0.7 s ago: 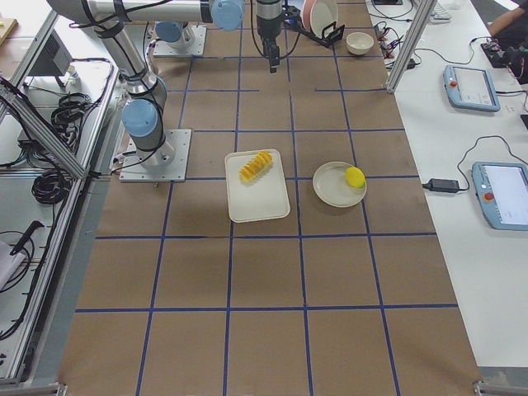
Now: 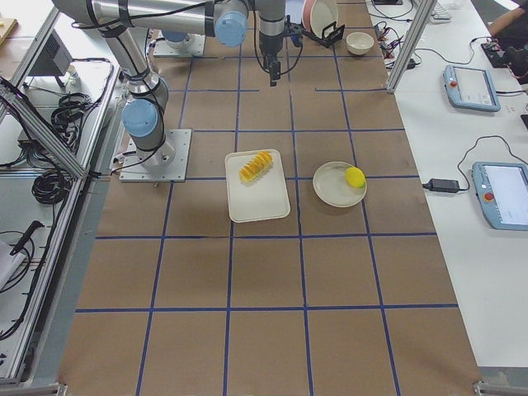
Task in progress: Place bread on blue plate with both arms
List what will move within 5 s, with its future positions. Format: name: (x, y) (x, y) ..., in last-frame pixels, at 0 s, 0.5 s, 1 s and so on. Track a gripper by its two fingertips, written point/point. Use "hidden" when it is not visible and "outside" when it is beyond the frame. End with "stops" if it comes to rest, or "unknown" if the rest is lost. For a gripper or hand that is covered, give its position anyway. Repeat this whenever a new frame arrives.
yellow ridged bread: (256, 166) (256, 166) (256, 166) (256, 166) (259, 155) (264, 141) (264, 118) (264, 93) (263, 68) stops
left gripper: (273, 86)/(273, 82) (274, 128)/(271, 124) (272, 161)/(268, 156) (266, 168)/(261, 161) (269, 157)/(265, 151) (274, 143)/(271, 137) (273, 120)/(271, 115) (271, 95)/(270, 90) (269, 69)/(269, 65) stops

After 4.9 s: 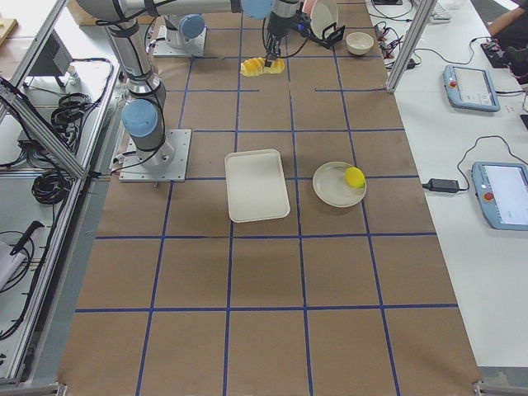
yellow ridged bread: (262, 66) (262, 67) (266, 65) (273, 63) (286, 66) (290, 69) (292, 73) (294, 76) (294, 78) stops
blue plate: hidden (289, 20) (292, 35) (297, 61) (296, 76) (293, 79) (291, 82) stops
left gripper: (268, 68)/(268, 64) (268, 68)/(268, 64) (272, 67)/(272, 62) (279, 64)/(279, 60) (292, 66)/(291, 62) (295, 69)/(293, 65) (297, 73)/(295, 69) (301, 75)/(298, 71) (306, 74)/(303, 69) (311, 72)/(309, 68) (305, 74)/(303, 70)
right gripper: outside (290, 10)/(290, 7) (294, 25)/(294, 22) (299, 50)/(300, 47) (300, 66)/(301, 63) (300, 64)/(301, 60) (300, 60)/(301, 57) (300, 58)/(301, 54) outside outside outside

